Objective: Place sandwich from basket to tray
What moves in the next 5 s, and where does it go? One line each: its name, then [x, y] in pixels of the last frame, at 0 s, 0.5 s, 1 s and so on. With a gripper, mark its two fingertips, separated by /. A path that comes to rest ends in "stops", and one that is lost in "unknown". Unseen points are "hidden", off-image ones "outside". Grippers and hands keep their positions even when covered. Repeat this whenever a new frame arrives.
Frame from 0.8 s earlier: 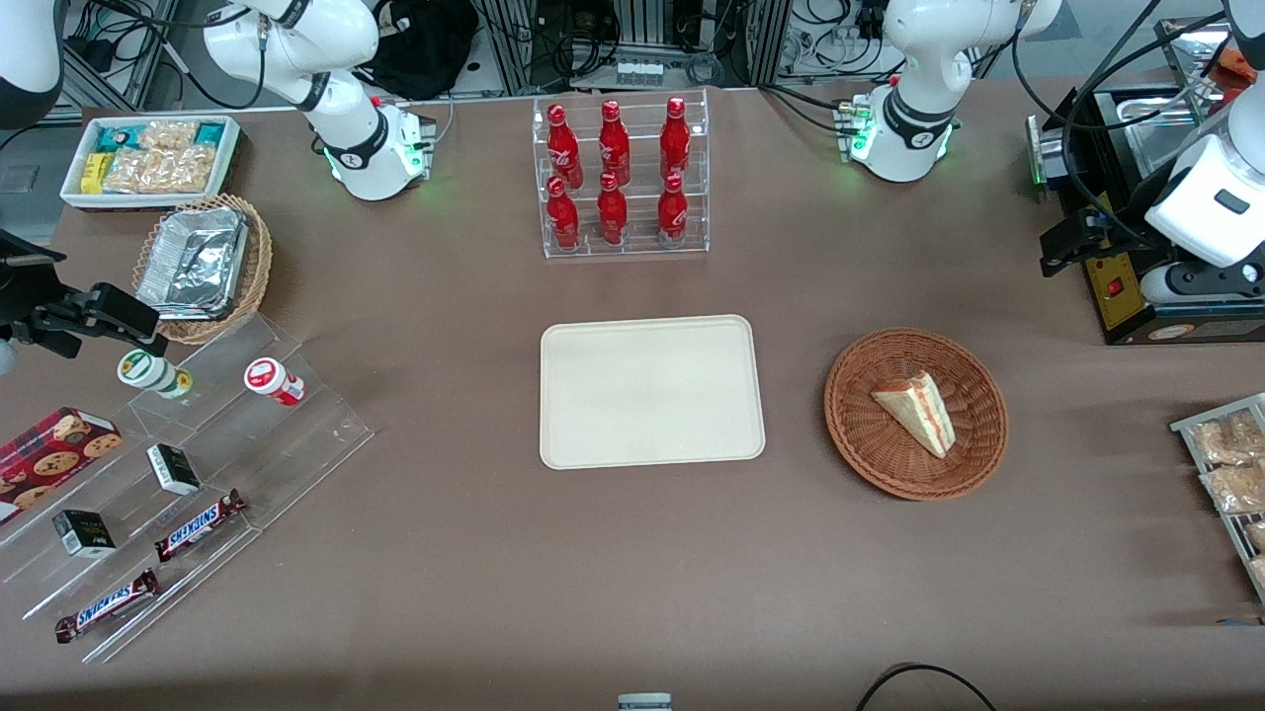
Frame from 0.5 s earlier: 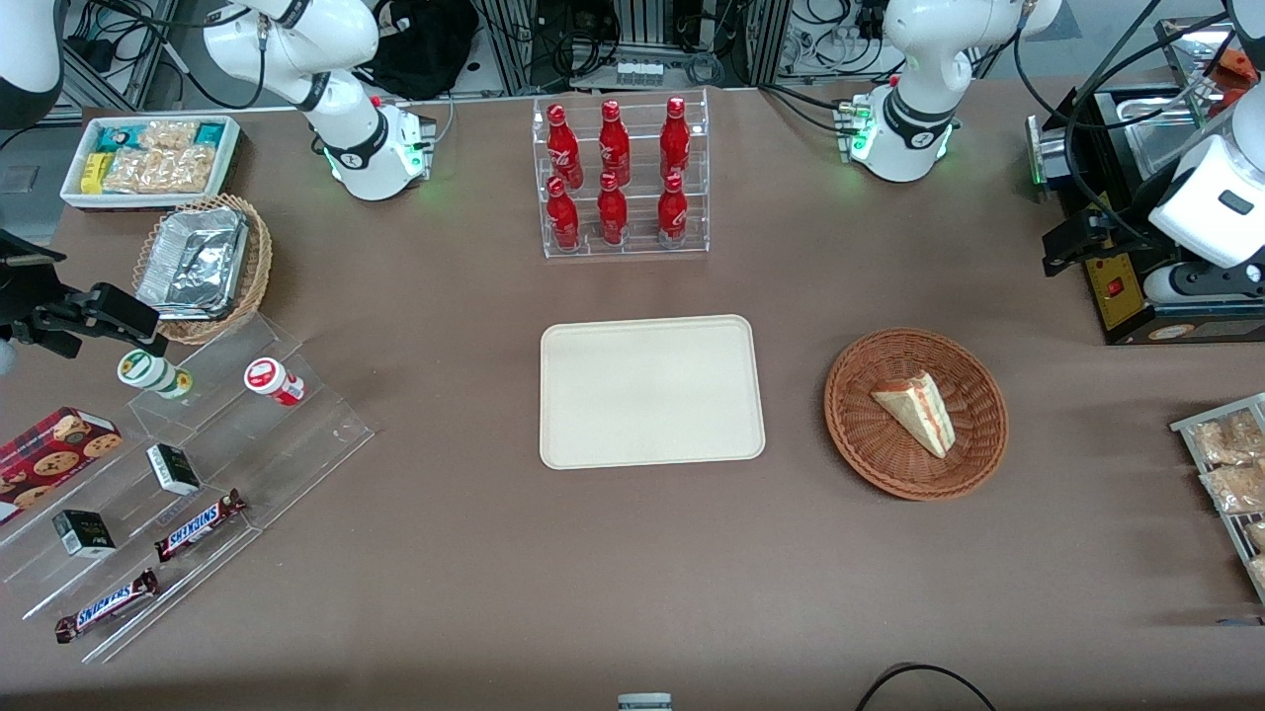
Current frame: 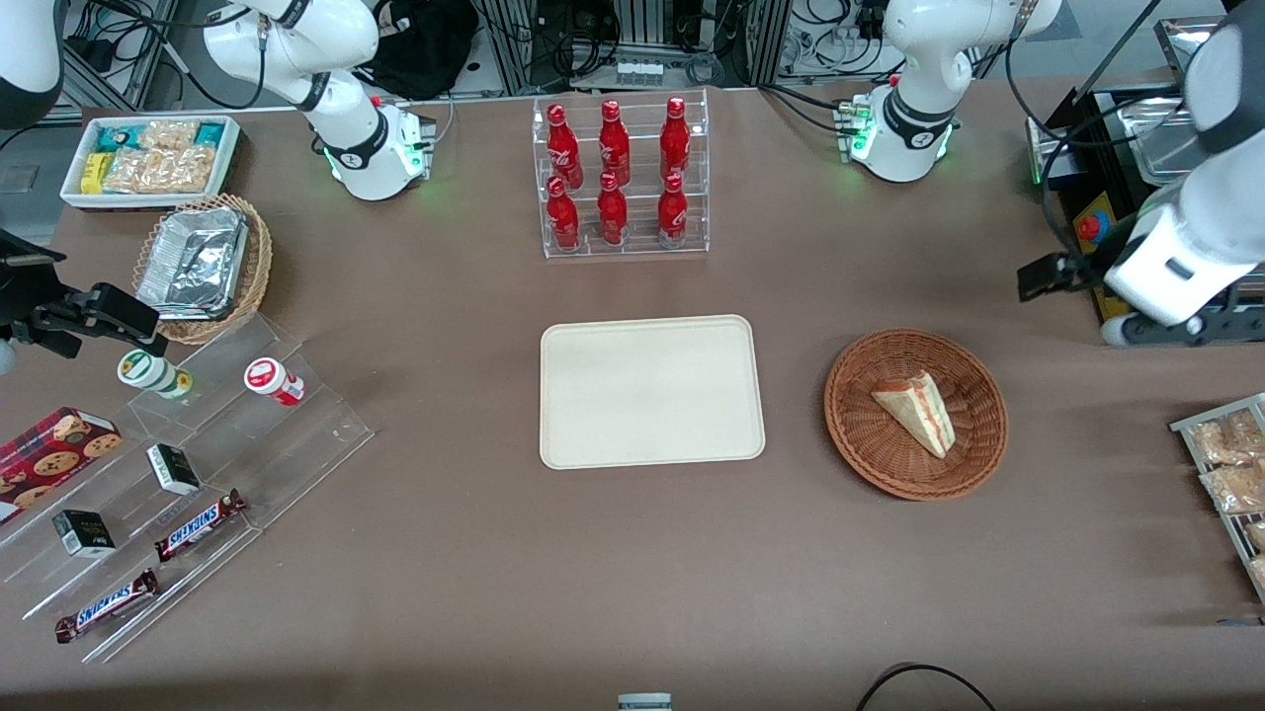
triangular sandwich: [917, 411] [917, 411] [917, 411] [917, 411] [917, 411] [917, 411] [927, 406] [938, 400] [864, 394] [762, 388] [705, 386]
gripper: [1024, 295]/[1100, 290] [985, 343]/[1049, 329] [960, 361]/[1012, 332] [928, 373]/[971, 340] [908, 392]/[947, 359] [901, 398]/[939, 366] [906, 396]/[925, 380] [931, 386]/[937, 381] [863, 340]/[871, 336] [744, 329]/[753, 327] [683, 347]/[691, 346]

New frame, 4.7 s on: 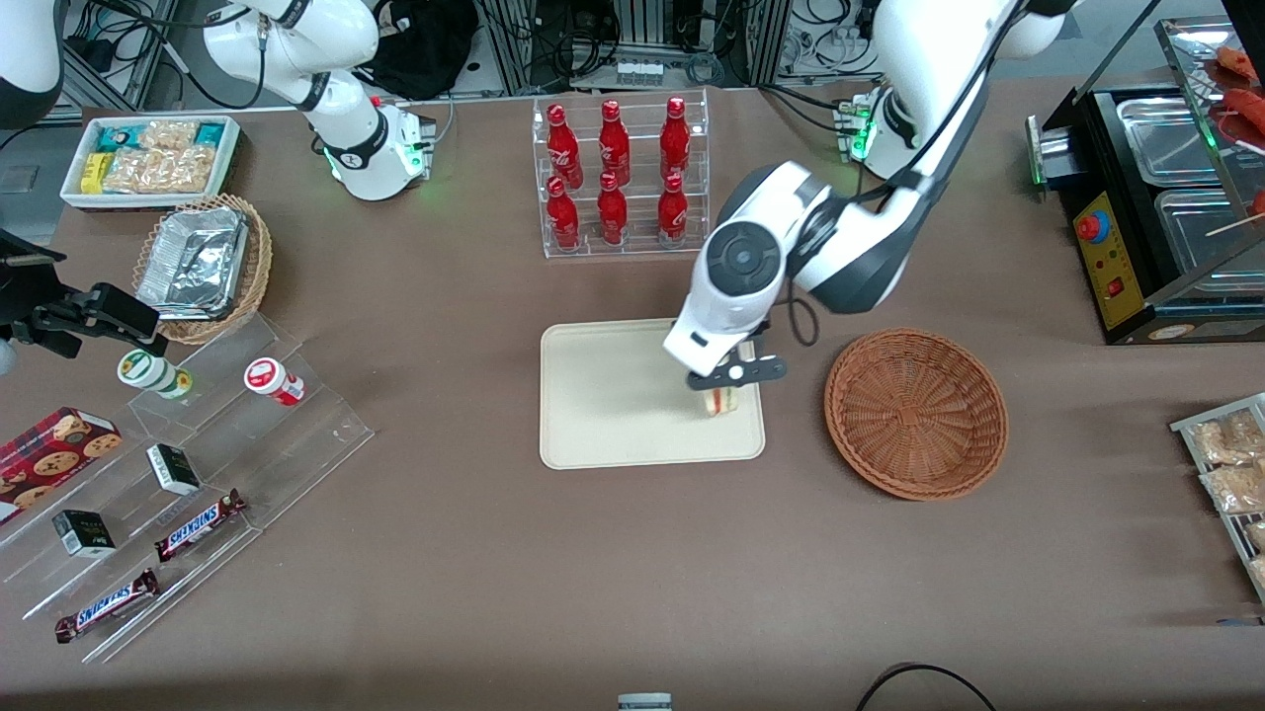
triangular sandwich: [719, 385] [695, 387] [671, 389] [652, 391] stops
gripper: [712, 339]/[720, 338] [673, 349]/[680, 348] [652, 362]/[659, 361] [646, 361]/[660, 360] [637, 347]/[689, 334] [713, 355]/[772, 327] [880, 321]/[947, 289] [990, 288]/[1063, 270] [1013, 267]/[1088, 256] [1030, 264]/[1107, 252] [1045, 265]/[1125, 258]

